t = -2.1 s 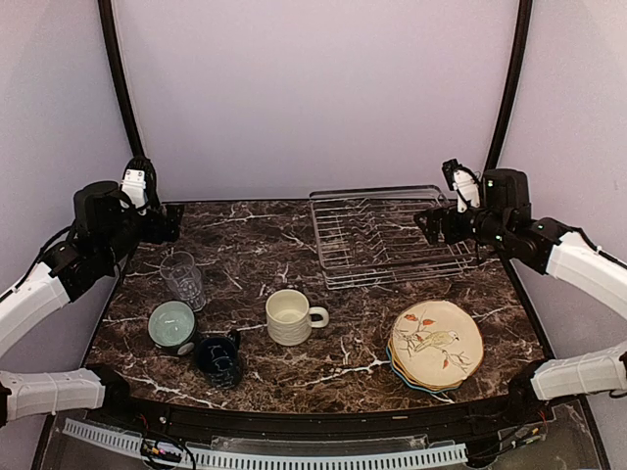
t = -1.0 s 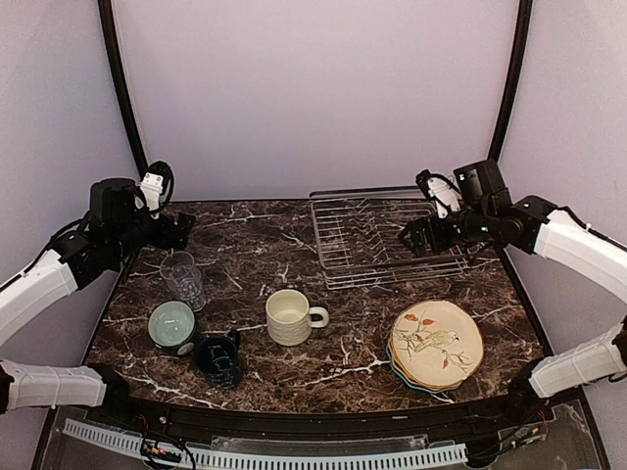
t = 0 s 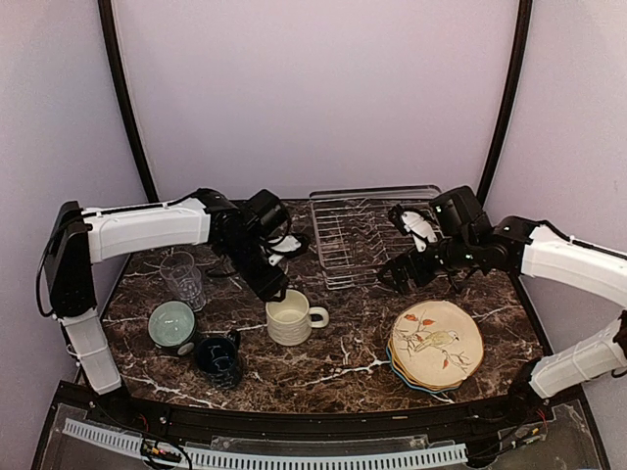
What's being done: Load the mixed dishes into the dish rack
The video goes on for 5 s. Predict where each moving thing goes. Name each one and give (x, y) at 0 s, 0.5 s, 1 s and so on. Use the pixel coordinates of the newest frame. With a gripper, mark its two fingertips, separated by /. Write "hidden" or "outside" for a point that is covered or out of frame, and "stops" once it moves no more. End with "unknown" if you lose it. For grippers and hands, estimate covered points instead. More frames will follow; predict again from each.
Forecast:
cream ribbed mug: (292, 317) (291, 317) (290, 310) (285, 279) (290, 262) (288, 249) (297, 254) (297, 251) (302, 252) (322, 234) (378, 198)
robot's left gripper: (269, 283)/(283, 299) (274, 300)/(281, 307) (278, 301)/(279, 302) (264, 261)/(267, 263) (264, 251)/(266, 252) (265, 232)/(267, 233) (272, 238)/(274, 240) (271, 240)/(273, 242) (268, 240)/(284, 256) (258, 235)/(280, 254) (238, 221)/(266, 238)
robot's right gripper: (379, 277)/(408, 257) (380, 279)/(409, 260) (377, 284)/(406, 265) (350, 263)/(375, 257) (319, 242)/(336, 253) (307, 246)/(316, 261) (308, 259)/(313, 268) (313, 264)/(315, 267) (322, 254)/(324, 257) (343, 234)/(345, 237) (399, 192)/(403, 194)

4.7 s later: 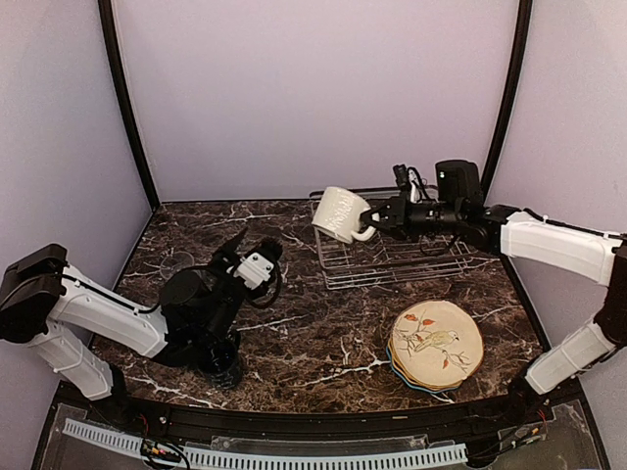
cream ribbed mug: (343, 215) (403, 186) (414, 205) (420, 204) (419, 205) (418, 206) (417, 211) stops
robot's left gripper: (249, 228)/(274, 247) (235, 218)/(264, 235) (234, 219)/(265, 237) (228, 218)/(272, 243) (221, 218)/(266, 242) (197, 204)/(245, 225) (174, 197)/(219, 216) (169, 236)/(206, 255) (202, 299)/(223, 316) (202, 323)/(221, 334) (199, 339)/(213, 346)
robot's right gripper: (363, 216)/(365, 219) (415, 188)/(419, 188) (422, 204)/(426, 203) (425, 202)/(429, 201) (423, 204)/(427, 204) (422, 211)/(426, 211) (418, 227)/(431, 227) (414, 206)/(439, 205) (409, 213)/(435, 210) (404, 220)/(429, 217) (403, 219)/(428, 217)

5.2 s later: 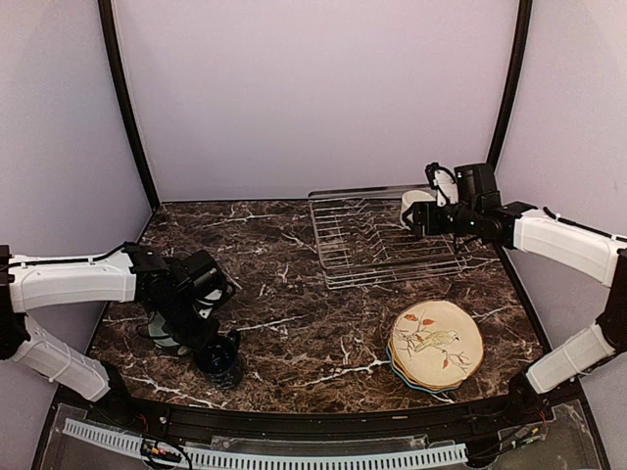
dark blue mug: (219, 360) (246, 337) (293, 291) (308, 263) (312, 259) (312, 259) (318, 256) (357, 225) (416, 199) (420, 224) (415, 239)
robot's left gripper: (203, 346)/(213, 351) (227, 334)/(229, 335) (285, 285)/(286, 286) (297, 258)/(297, 258) (300, 256)/(301, 256) (302, 257)/(302, 258) (301, 255)/(305, 259) (274, 240)/(289, 248) (241, 239)/(269, 251) (236, 240)/(265, 253) (236, 239)/(264, 252)
robot's right gripper: (403, 217)/(428, 214) (383, 225)/(409, 218) (349, 236)/(358, 237) (336, 251)/(334, 263) (326, 259)/(316, 275) (323, 259)/(315, 274) (324, 258)/(316, 273) (362, 222)/(367, 237) (416, 199)/(444, 201) (415, 224)/(441, 216) (410, 243)/(433, 231)

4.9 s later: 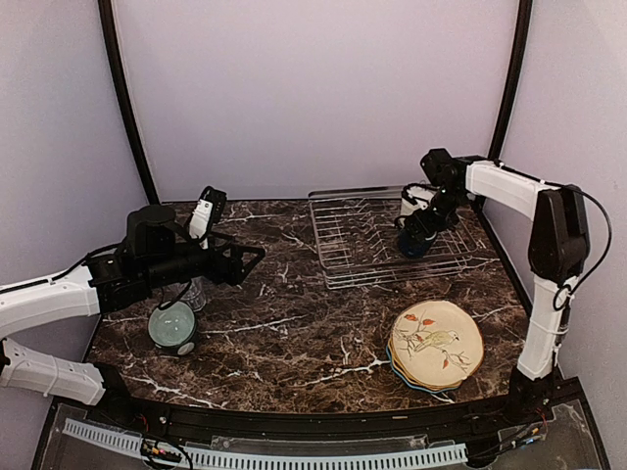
dark blue mug: (414, 239) (420, 241) (432, 238) stops
clear drinking glass: (182, 277) (182, 277) (182, 277) (182, 277) (182, 277) (182, 277) (182, 277) (182, 277) (183, 276) (187, 271) (196, 232)
robot's left gripper: (236, 239)/(264, 252) (236, 239)/(264, 253) (235, 240)/(264, 253) (231, 245)/(261, 259) (214, 237)/(248, 251) (182, 242)/(218, 254) (155, 265)/(187, 268) (156, 268)/(173, 268) (166, 265)/(170, 265) (170, 260)/(170, 260) (175, 219)/(175, 219)
robot's right gripper: (410, 242)/(433, 231) (415, 245)/(437, 231) (425, 241)/(448, 229) (427, 239)/(450, 229) (427, 244)/(453, 233) (432, 233)/(460, 222) (400, 220)/(431, 203) (371, 238)/(400, 215) (366, 246)/(394, 223) (365, 248)/(393, 223) (336, 234)/(365, 215)

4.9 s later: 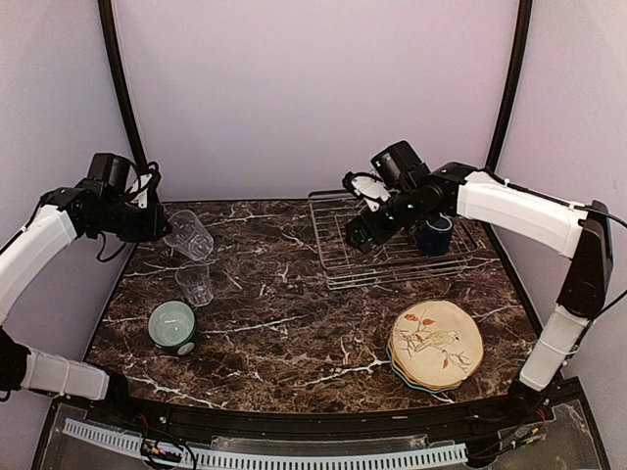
clear drinking glass: (188, 235) (228, 221) (257, 218) (274, 223) (280, 220) (331, 197) (387, 190) (421, 231) (430, 243) (435, 243) (440, 243)
robot's left gripper: (171, 229)/(171, 229) (207, 222)/(207, 222) (237, 217)/(237, 217) (257, 222)/(257, 222) (260, 221)/(260, 221) (254, 229)/(258, 225) (218, 224)/(242, 226) (212, 236)/(239, 241) stops
robot's right gripper: (348, 241)/(377, 219) (301, 215)/(315, 210) (293, 214)/(294, 221) (287, 220)/(283, 228) (287, 224)/(281, 232) (311, 214)/(309, 222) (386, 191)/(404, 192) (420, 233)/(442, 225) (422, 253)/(442, 244) (430, 255)/(450, 247) (432, 255)/(452, 247)

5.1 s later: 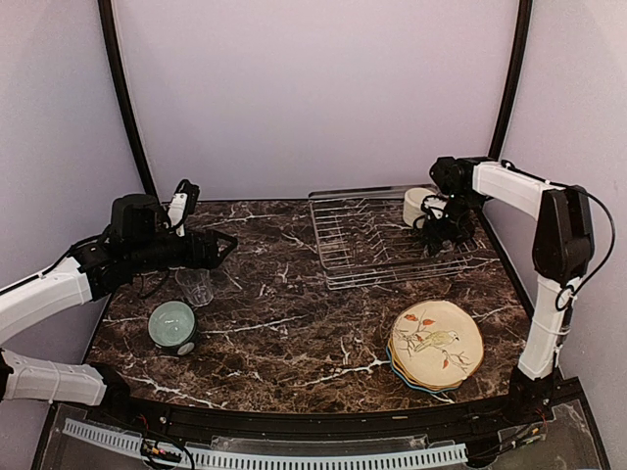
clear drinking glass: (195, 285) (195, 285) (195, 285) (195, 285) (201, 274) (209, 260) (217, 246) (260, 235) (284, 234) (288, 234) (289, 238)
robot's left gripper: (209, 237)/(237, 242) (208, 238)/(237, 243) (190, 249)/(225, 255) (160, 261)/(188, 262) (166, 277)/(182, 277) (180, 277)/(183, 277) (198, 249)/(199, 249) (247, 236)/(247, 235) (277, 240)/(277, 240) (280, 238)/(280, 237) (283, 241)/(282, 237)
robot's right gripper: (433, 254)/(453, 246) (439, 257)/(461, 250) (441, 247)/(471, 238) (435, 225)/(468, 214) (411, 230)/(443, 215) (401, 232)/(433, 216) (361, 226)/(390, 211) (306, 230)/(322, 221) (303, 234)/(307, 225) (303, 237)/(302, 231) (304, 240)/(302, 235)

